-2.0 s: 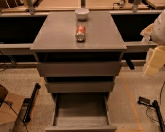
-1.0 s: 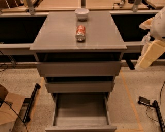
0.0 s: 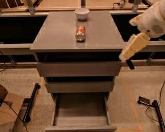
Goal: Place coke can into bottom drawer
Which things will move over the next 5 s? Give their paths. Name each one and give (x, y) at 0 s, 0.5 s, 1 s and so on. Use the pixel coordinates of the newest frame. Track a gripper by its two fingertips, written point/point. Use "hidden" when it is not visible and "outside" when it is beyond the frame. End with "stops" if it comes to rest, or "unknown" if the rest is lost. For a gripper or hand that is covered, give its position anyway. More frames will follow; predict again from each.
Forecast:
red coke can: (81, 33) (81, 33) (81, 33) (81, 33) (81, 33) (81, 33) (81, 33) (81, 33) (80, 33) (79, 32) (77, 29)
robot gripper with yellow fingers: (122, 58)/(130, 22) (108, 50)/(119, 21) (94, 43)/(109, 20) (91, 42)/(107, 22) (83, 42)/(100, 25) (76, 41)/(93, 27) (74, 39)/(89, 28) (70, 39)/(86, 28) (68, 38)/(83, 28) (71, 36)/(80, 29) (71, 33)/(79, 27)

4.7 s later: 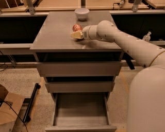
red coke can: (78, 31) (76, 28) (74, 22) (71, 27) (69, 32) (67, 37) (65, 45) (63, 54) (63, 62) (65, 68) (67, 75)
robot gripper with yellow fingers: (71, 35)/(79, 29) (71, 32)/(78, 26) (71, 28)/(78, 20) (70, 33)/(76, 23) (69, 39)/(75, 27) (67, 43)/(74, 30) (65, 51)/(71, 38) (64, 60)/(67, 48) (65, 69)/(67, 56) (66, 75)/(69, 62) (67, 81)/(70, 69)

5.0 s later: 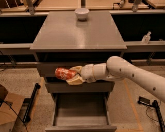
red coke can: (67, 75) (67, 80) (67, 88) (68, 97) (69, 100) (70, 101) (71, 102) (73, 103) (76, 105) (76, 106) (76, 108)
robot gripper with yellow fingers: (67, 81)/(70, 69) (67, 87)/(70, 75) (68, 95)/(70, 83) (68, 102)/(71, 92) (69, 106)/(72, 97) (70, 107)/(73, 97) (71, 107)/(74, 98) (73, 108)/(76, 100) (75, 110)/(78, 102) (75, 111)/(79, 104) (75, 112)/(79, 105)

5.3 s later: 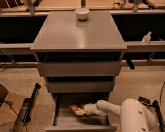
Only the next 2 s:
robot gripper with yellow fingers: (76, 112)/(79, 105) (77, 113)/(80, 107) (78, 114)/(82, 108) (78, 116)/(82, 109) (77, 119)/(82, 108)

